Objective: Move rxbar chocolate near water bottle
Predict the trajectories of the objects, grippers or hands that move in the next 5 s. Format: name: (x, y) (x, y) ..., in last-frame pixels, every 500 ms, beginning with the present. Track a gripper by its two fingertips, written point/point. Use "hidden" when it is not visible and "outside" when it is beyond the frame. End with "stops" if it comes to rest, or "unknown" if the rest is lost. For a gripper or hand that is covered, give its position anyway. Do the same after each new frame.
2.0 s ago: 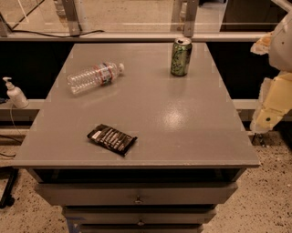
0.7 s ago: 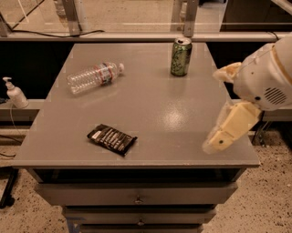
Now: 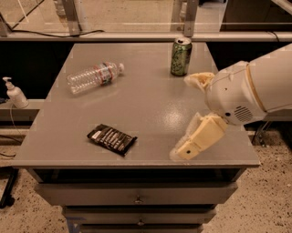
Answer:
robot gripper: (173, 157)/(185, 80) (162, 158)/(178, 83) (151, 158)/(172, 87) (138, 160)/(163, 92) (122, 163)/(149, 99) (114, 161)/(139, 108) (109, 159)/(127, 120) (108, 153)/(123, 124) (108, 151)/(117, 132) stops

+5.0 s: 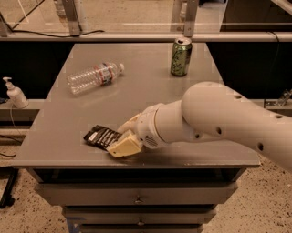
black rxbar chocolate bar: (109, 140) (123, 118) (123, 110) (125, 103) (125, 98) (125, 94) (125, 91) (127, 88) (129, 86) stops
robot gripper: (109, 149)/(118, 131) (123, 127)/(131, 109) (123, 119)/(132, 101) (125, 111)/(133, 94) (125, 106)/(133, 90) (125, 101)/(132, 86) (124, 96)/(131, 82) (126, 94)/(132, 81) (127, 92)/(133, 80) (127, 93)/(135, 78) (122, 101)/(139, 73)

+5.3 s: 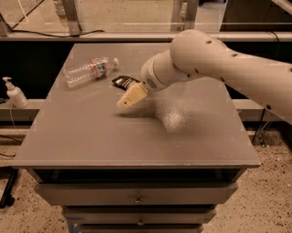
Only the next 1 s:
robot gripper: (119, 106)/(141, 69) (130, 102)/(158, 63) (141, 98)/(175, 57)

